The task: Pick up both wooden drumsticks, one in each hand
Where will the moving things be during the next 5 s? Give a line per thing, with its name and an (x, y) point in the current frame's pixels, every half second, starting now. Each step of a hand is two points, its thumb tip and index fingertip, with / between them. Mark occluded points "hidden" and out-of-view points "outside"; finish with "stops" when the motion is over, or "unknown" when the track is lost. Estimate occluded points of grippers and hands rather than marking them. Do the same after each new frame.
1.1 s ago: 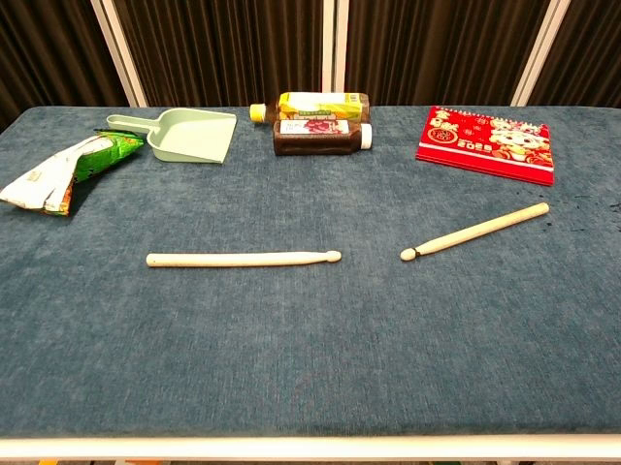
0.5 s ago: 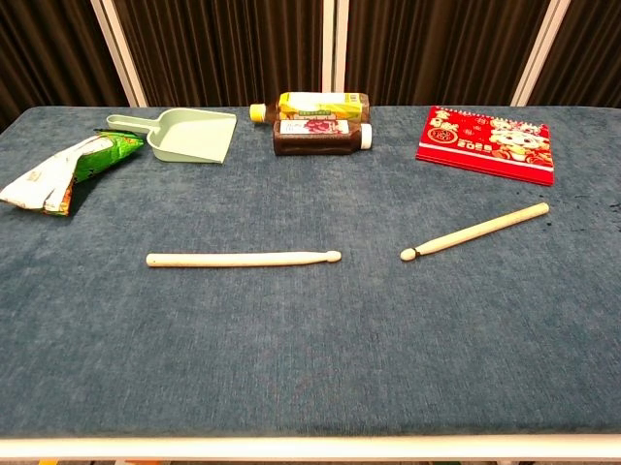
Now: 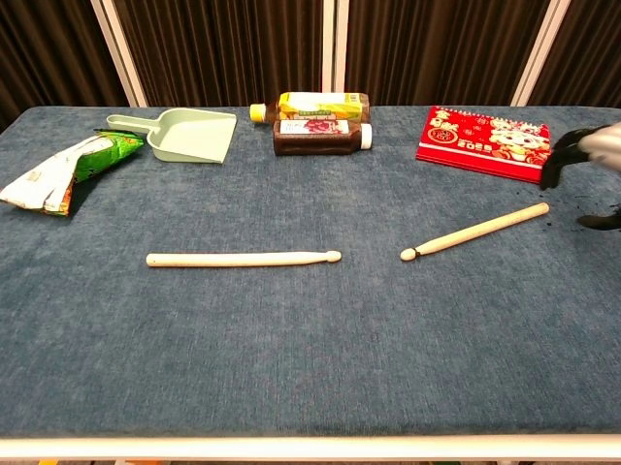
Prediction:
wooden drumstick with black band: (475, 232) (475, 232) (475, 229) (481, 188) (505, 117) (531, 104) (536, 118) (544, 124) (555, 138) (517, 164) (419, 172)
plain wooden drumstick: (243, 260) (243, 260) (243, 260) (243, 260) (243, 260) (243, 260) (243, 260) (243, 259) (249, 242) (283, 183) (334, 133)
left robot hand: outside outside outside outside (73, 218)/(96, 184) (163, 258)/(175, 235) (187, 269)/(194, 252) (189, 269)/(193, 254) (194, 267)/(195, 251) (223, 230)/(219, 215) (265, 195)/(256, 181)
right robot hand: (578, 221)/(544, 188) (515, 230)/(502, 211) (514, 223)/(508, 210) (525, 186)/(519, 173) (557, 122)/(548, 107) (581, 109)/(576, 96) (585, 122)/(581, 109) (591, 128)/(586, 116) (599, 150)/(593, 136) (555, 202)/(549, 183) (453, 238)/(448, 216)

